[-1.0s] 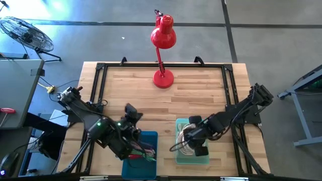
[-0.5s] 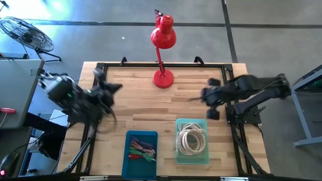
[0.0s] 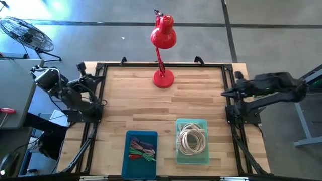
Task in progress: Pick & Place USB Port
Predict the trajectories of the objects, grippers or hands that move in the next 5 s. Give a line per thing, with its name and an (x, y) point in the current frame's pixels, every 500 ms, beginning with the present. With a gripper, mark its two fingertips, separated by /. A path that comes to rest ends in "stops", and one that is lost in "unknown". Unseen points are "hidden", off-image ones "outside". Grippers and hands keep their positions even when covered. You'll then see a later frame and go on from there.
robot's left gripper: (106, 77)/(106, 77) (109, 84)/(109, 84) (115, 96)/(115, 96) (122, 109)/(122, 109) (123, 116)/(123, 116) (123, 116)/(123, 116) (124, 105)/(124, 105) (125, 105)/(125, 105) (126, 102)/(126, 102) stops
robot's right gripper: (219, 95)/(219, 95) (227, 99)/(227, 99) (222, 103)/(222, 103) (212, 108)/(212, 108) (204, 110)/(204, 110) (202, 108)/(202, 108) (201, 100)/(201, 100) (201, 96)/(201, 96) (203, 90)/(203, 90) stops

